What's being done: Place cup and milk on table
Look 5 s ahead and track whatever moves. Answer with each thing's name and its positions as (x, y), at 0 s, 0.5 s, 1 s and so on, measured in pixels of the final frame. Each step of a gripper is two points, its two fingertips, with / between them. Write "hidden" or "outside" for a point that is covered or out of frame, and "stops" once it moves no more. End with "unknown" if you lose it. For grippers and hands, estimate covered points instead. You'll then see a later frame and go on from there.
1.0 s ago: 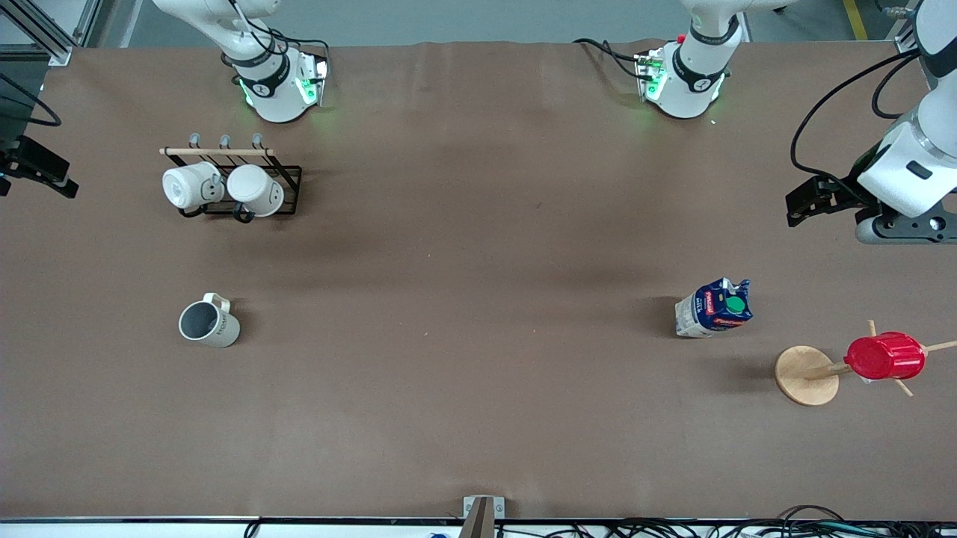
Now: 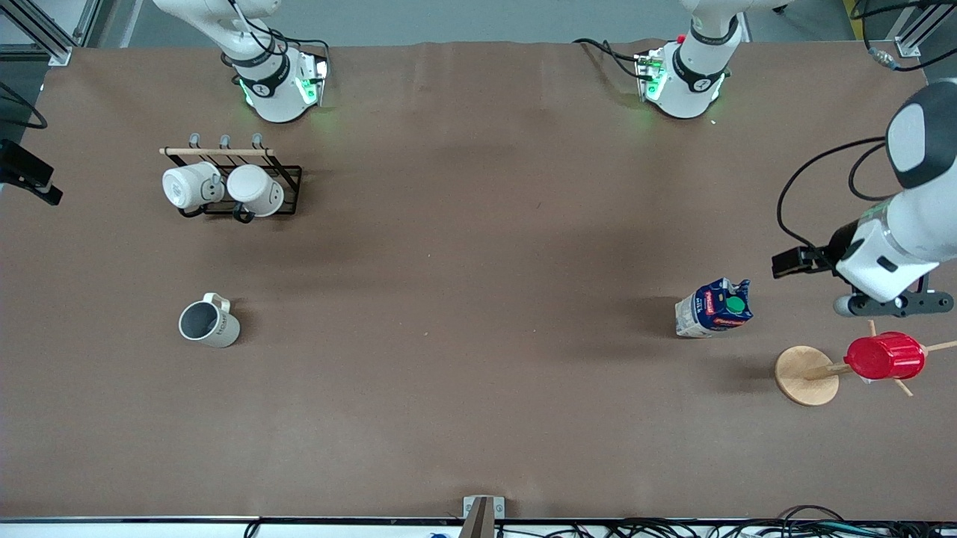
grey mug: (209, 321) (209, 321) (209, 321) (209, 321) (209, 321) (210, 321) (210, 321) (221, 320) (268, 314) (388, 289) (448, 283)
blue and white milk carton: (712, 309) (712, 309) (712, 309) (712, 309) (712, 309) (711, 309) (706, 309) (701, 310) (695, 311) (679, 309) (647, 304)
robot's left gripper: (776, 274)/(830, 271) (750, 302)/(798, 294) (719, 307)/(764, 301) (708, 301)/(748, 296) (714, 300)/(736, 298) (716, 301)/(734, 299) (713, 301)/(732, 299) (703, 300)/(722, 298) (701, 301)/(720, 300) (689, 299)/(708, 298) (661, 295)/(680, 293)
robot's right gripper: outside/(58, 200) outside/(59, 202) (23, 238)/(83, 239) (92, 302)/(143, 303) (147, 325)/(190, 324) (150, 325)/(191, 324) (166, 325)/(200, 324) (191, 325)/(199, 325) (235, 317)/(237, 317) (376, 285)/(378, 285) (444, 274)/(447, 275)

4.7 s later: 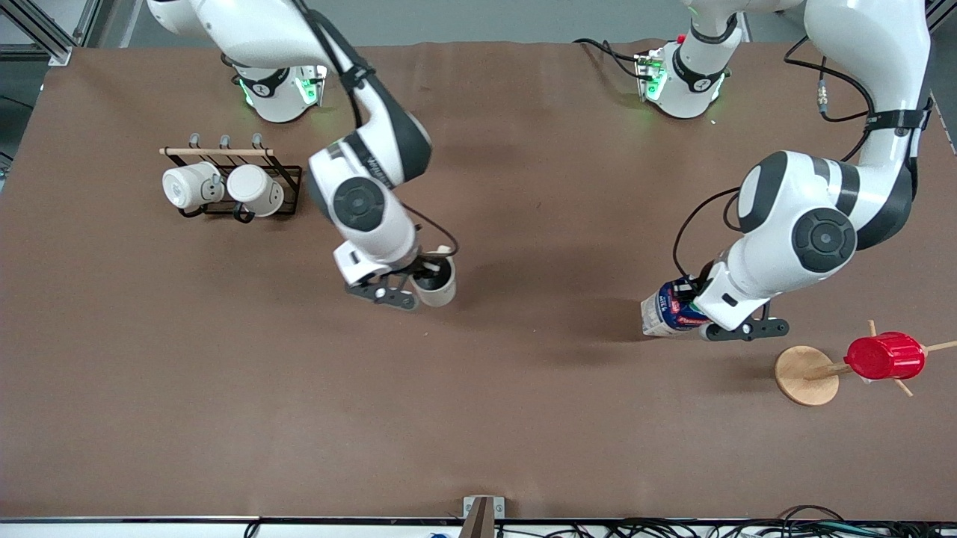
grey mug: (434, 279) (454, 285) (471, 290) stops
blue and white milk carton: (673, 308) (636, 303) (596, 297) (552, 290) (525, 285) stops
robot's left gripper: (680, 298)/(699, 296) (649, 293)/(668, 290) (599, 283)/(617, 281) (551, 277)/(570, 274) (521, 271)/(539, 268) (511, 273)/(530, 270) (497, 278)/(542, 272) (592, 285)/(645, 274) (712, 233)/(775, 222) (783, 182)/(846, 178) (791, 172)/(851, 169)
robot's right gripper: (413, 274)/(415, 274) (451, 277)/(454, 278) (441, 279)/(459, 285) (419, 280)/(460, 293) (321, 286)/(368, 302) (164, 304)/(215, 318) (16, 244)/(76, 253) outside/(59, 219) outside/(45, 220) stops

